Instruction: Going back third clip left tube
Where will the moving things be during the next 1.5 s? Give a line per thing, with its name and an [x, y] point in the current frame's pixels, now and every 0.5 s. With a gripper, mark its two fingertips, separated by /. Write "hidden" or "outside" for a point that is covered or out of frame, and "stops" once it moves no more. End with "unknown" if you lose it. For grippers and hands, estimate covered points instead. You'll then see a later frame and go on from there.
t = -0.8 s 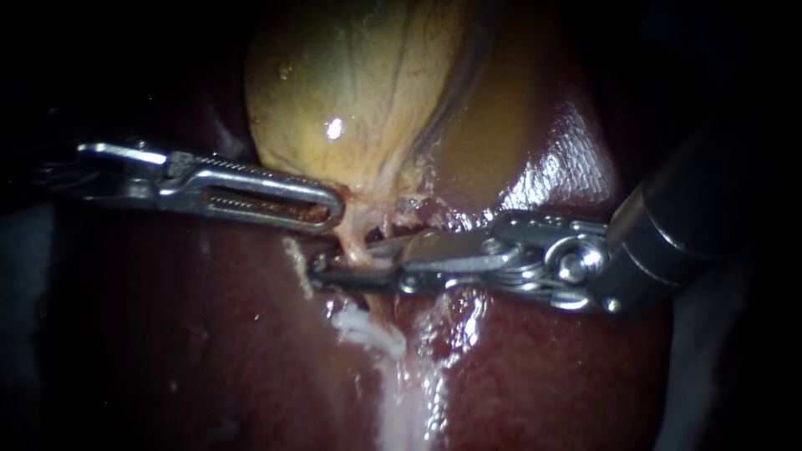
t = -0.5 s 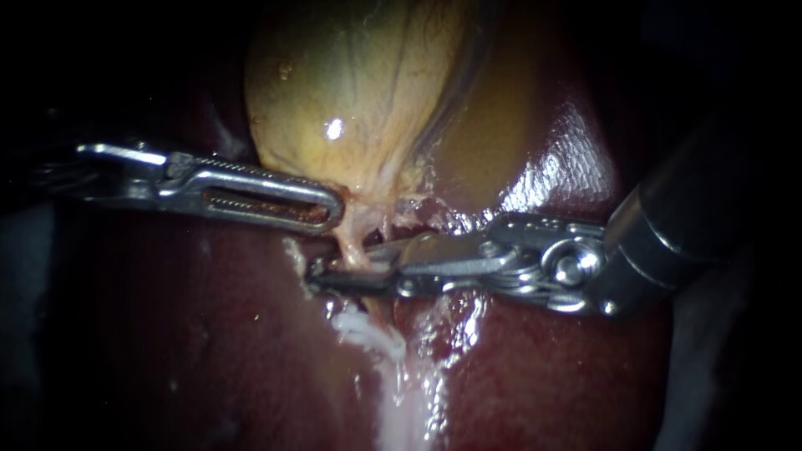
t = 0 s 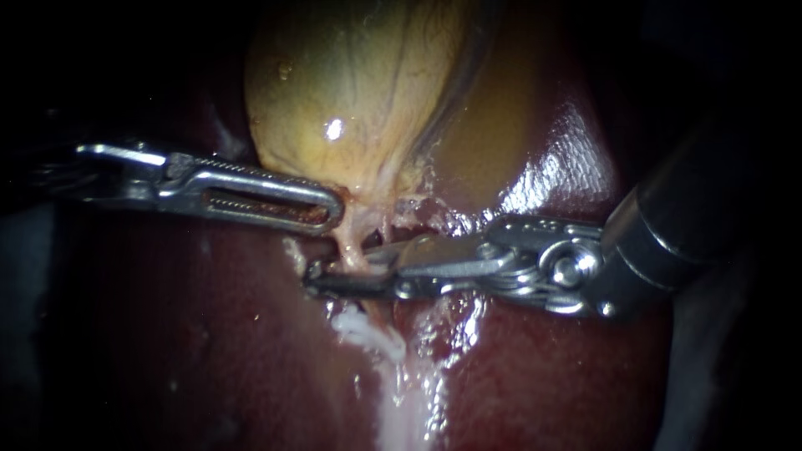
right gripper: [313, 268]/[307, 287] [354, 247]/[340, 296] [399, 237]/[382, 299] [465, 224]/[449, 293]

